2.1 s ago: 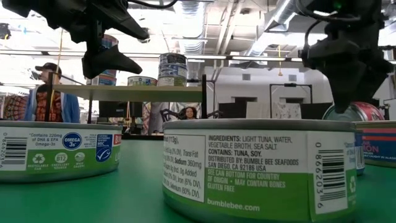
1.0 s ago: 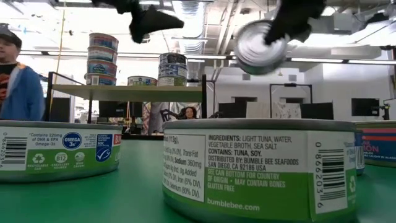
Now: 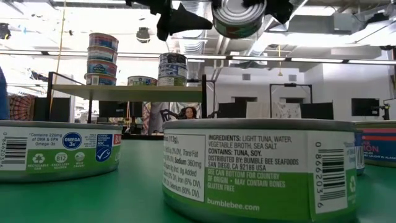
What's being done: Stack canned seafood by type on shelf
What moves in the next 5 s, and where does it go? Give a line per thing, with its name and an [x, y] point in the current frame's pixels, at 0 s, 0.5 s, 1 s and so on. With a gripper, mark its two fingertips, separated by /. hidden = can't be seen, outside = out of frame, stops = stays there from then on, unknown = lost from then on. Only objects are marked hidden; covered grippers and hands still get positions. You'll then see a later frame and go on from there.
red-labeled can: [238, 12] [220, 7] [202, 2] [192, 12] [185, 25] [179, 35] [178, 39] [176, 43] [175, 46] [174, 48] [174, 50]
robot's left gripper: [212, 25]/[221, 0] [215, 18]/outside [173, 6]/outside outside outside outside outside outside outside outside [103, 44]/[98, 17]
robot's right gripper: [245, 2]/[245, 16] outside outside [185, 22]/[189, 24] [185, 31]/[187, 28] [180, 46]/[181, 41] [176, 51]/[178, 45] [177, 52]/[180, 45] [175, 45]/[177, 38] [175, 34]/[179, 32] [198, 3]/[196, 25]

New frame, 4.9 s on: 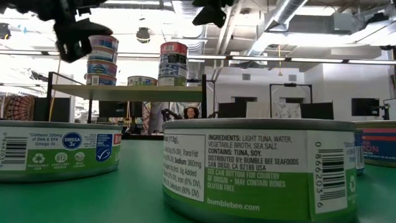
green and white tuna can: [53, 152] [53, 152] [56, 151] [70, 137] [99, 123] [113, 136] [112, 139] [115, 139] [120, 139] [115, 134] [107, 126]
robot's left gripper: [112, 31]/[108, 5] [80, 98]/[75, 73] [77, 133]/[71, 116] [83, 144]/[83, 142] [81, 144]/[81, 144] [109, 84]/[111, 80] [101, 128]/[108, 122] [112, 125]/[114, 123] [107, 138]/[111, 134] [102, 139]/[102, 139] [86, 145]/[86, 145]
robot's right gripper: [193, 6]/[193, 24] [207, 42]/[209, 61] [225, 36]/[231, 49] [238, 26]/[244, 39] [240, 22]/[246, 37] [224, 13]/[233, 31] [198, 44]/[209, 66] [201, 36]/[211, 61] stops

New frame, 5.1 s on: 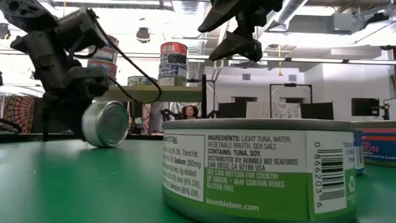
green and white tuna can: [106, 124] [119, 125] [117, 125] [111, 125] [106, 116] [122, 76] [131, 46] [136, 61] [139, 64] [141, 67] [142, 69]
robot's left gripper: [88, 139]/[88, 139] [101, 101]/[103, 99] [117, 95]/[123, 84] [118, 100]/[129, 94] [101, 117]/[110, 114] [120, 68]/[122, 68] [132, 37]/[131, 44] [138, 53]/[136, 59] [142, 59]/[141, 65] [140, 59]/[136, 68] [138, 57]/[135, 63]

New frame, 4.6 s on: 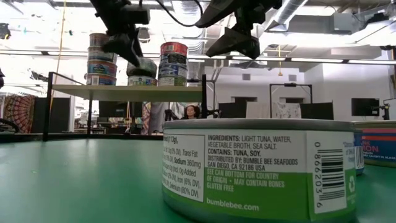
robot's left gripper: [141, 56]/[138, 64] [139, 54]/[136, 60] [141, 46]/[138, 48] [124, 12]/outside [169, 5]/outside [170, 40]/[175, 7] [169, 39]/[173, 6] [169, 38]/[173, 5] outside [178, 39]/[183, 10] [172, 89]/[180, 73]
robot's right gripper: [199, 29]/[208, 55] [198, 28]/[208, 55] [213, 26]/[222, 53] [283, 41]/[284, 63] [296, 72]/[291, 94] [296, 131]/[292, 136] [285, 139]/[285, 140] [260, 137]/[261, 138] [253, 130]/[253, 131] [250, 115]/[252, 118] [250, 123]/[252, 126]

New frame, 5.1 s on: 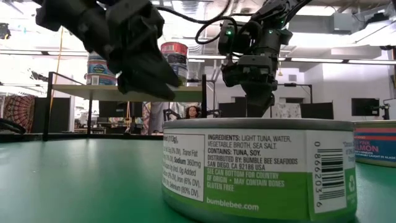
blue-labeled can: hidden hidden [260, 129] [228, 128] [207, 128] [207, 128] [205, 127] [203, 127] [198, 126] [191, 125] [183, 124]
robot's left gripper: [174, 97]/[180, 86] [187, 73]/[193, 57] [184, 20]/outside [184, 22]/outside [168, 60]/[176, 45] [140, 52]/[146, 37] [130, 34]/[133, 16] [132, 31]/[131, 14] [155, 63]/[164, 49] [172, 107]/[193, 94] [175, 116]/[193, 110]
robot's right gripper: [249, 123]/[252, 126] [256, 133]/[259, 136] [265, 143]/[266, 143] [267, 130]/[268, 130] [228, 88]/[232, 96] [210, 101]/[221, 106] [205, 126]/[216, 129] [213, 124]/[214, 125] [217, 95]/[222, 103] [237, 81]/[244, 91] [238, 79]/[243, 88]

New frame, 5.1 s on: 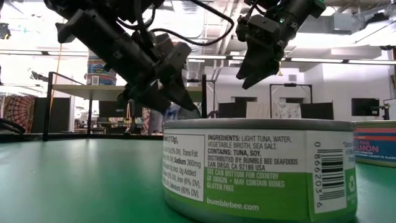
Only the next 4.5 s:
blue-labeled can: [181, 124] [184, 77] [186, 30] [189, 9] [192, 6] [193, 4] [187, 14] [182, 29] [182, 31] [176, 34]
robot's left gripper: [178, 114]/[192, 109] [187, 69]/[193, 60] [176, 18]/[178, 3] outside outside [175, 5]/outside outside outside outside outside
robot's right gripper: [238, 79]/[243, 88] [236, 67]/[239, 83] outside/[204, 27] outside/[196, 6] outside/[195, 0] outside/[195, 3] [188, 8]/[191, 20] [180, 23]/[183, 33] [181, 25]/[185, 35] [175, 28]/[178, 39]

